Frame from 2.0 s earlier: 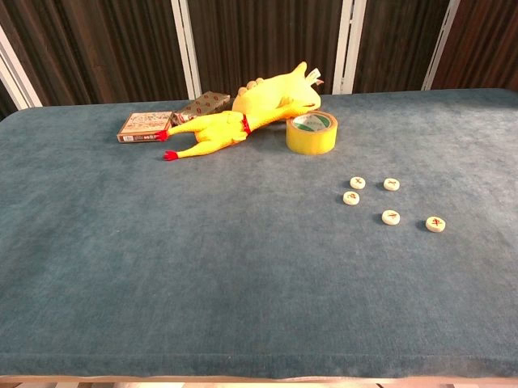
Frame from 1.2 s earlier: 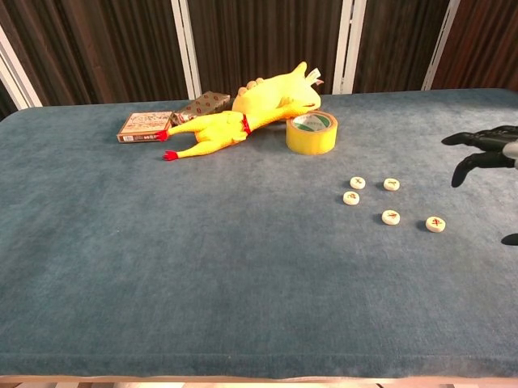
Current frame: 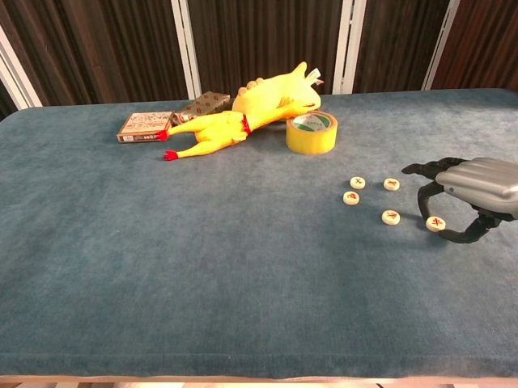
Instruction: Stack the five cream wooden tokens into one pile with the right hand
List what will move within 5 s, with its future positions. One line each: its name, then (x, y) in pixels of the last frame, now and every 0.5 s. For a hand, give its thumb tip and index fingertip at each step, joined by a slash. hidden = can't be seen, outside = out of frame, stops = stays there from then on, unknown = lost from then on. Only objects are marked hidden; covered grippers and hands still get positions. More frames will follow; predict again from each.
cream wooden token: (435, 224) (396, 201) (396, 208) (395, 212) stops
right robot hand: (439, 233)/(427, 220) (399, 210)/(389, 196) (399, 217)/(389, 203) (399, 221)/(386, 206) (406, 209)/(384, 183) (412, 179)/(398, 159) (401, 180)/(389, 165) (397, 192)/(384, 175) (394, 191)/(386, 177) (394, 192)/(389, 179) (388, 189)/(381, 176)

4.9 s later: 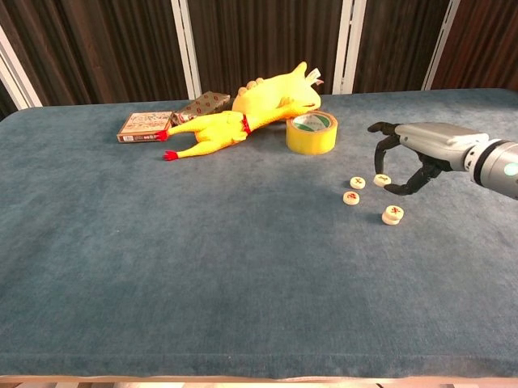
cream wooden token: (382, 180) (397, 198) (401, 205) (399, 207) stops
cream wooden token: (351, 198) (351, 198) (351, 198) (351, 198) (351, 198) (351, 198) (351, 198) (351, 198) (350, 196) (373, 180) (411, 194)
right robot hand: (386, 187)/(380, 174) (402, 205)/(393, 192) (406, 212)/(397, 199) (404, 202)/(389, 184) (385, 180)/(370, 162) (356, 189)/(343, 171) (354, 201)/(342, 184) (353, 205)/(346, 192) (351, 201)/(346, 191) (377, 186)/(367, 173) (416, 202)/(403, 189)

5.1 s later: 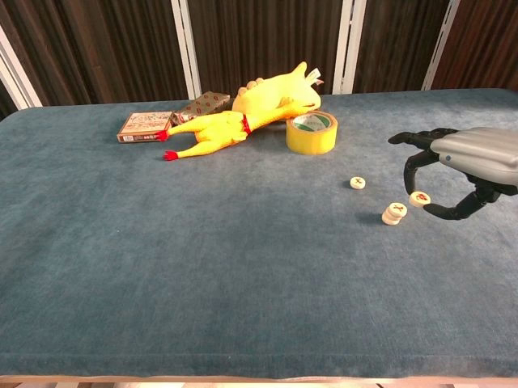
cream wooden token: (419, 199) (410, 198) (403, 202) (401, 205) stops
cream wooden token: (358, 183) (358, 183) (358, 183) (358, 183) (358, 183) (358, 183) (358, 183) (358, 183) (357, 183) (348, 175) (403, 192)
right robot hand: (425, 207)/(411, 194) (415, 205)/(403, 193) (408, 208)/(396, 196) (408, 209)/(393, 195) (409, 179)/(394, 164) (388, 157)/(378, 142) (358, 184)/(349, 166) (359, 192)/(353, 176) (358, 188)/(355, 177) (350, 180)/(345, 168) (408, 199)/(395, 186)

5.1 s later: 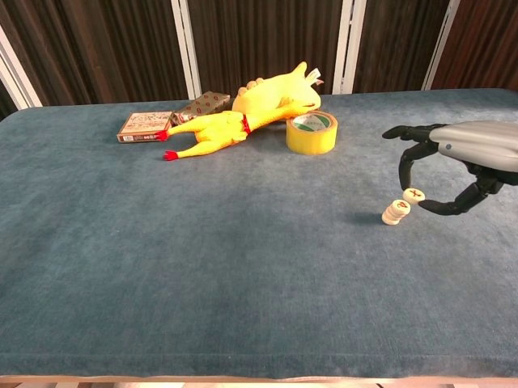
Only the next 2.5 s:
cream wooden token: (414, 196) (413, 195) (405, 194) (402, 200) stops
right robot hand: (420, 203)/(405, 190) (419, 202)/(406, 189) (410, 201)/(399, 189) (409, 205)/(395, 192) (422, 186)/(399, 163) outside

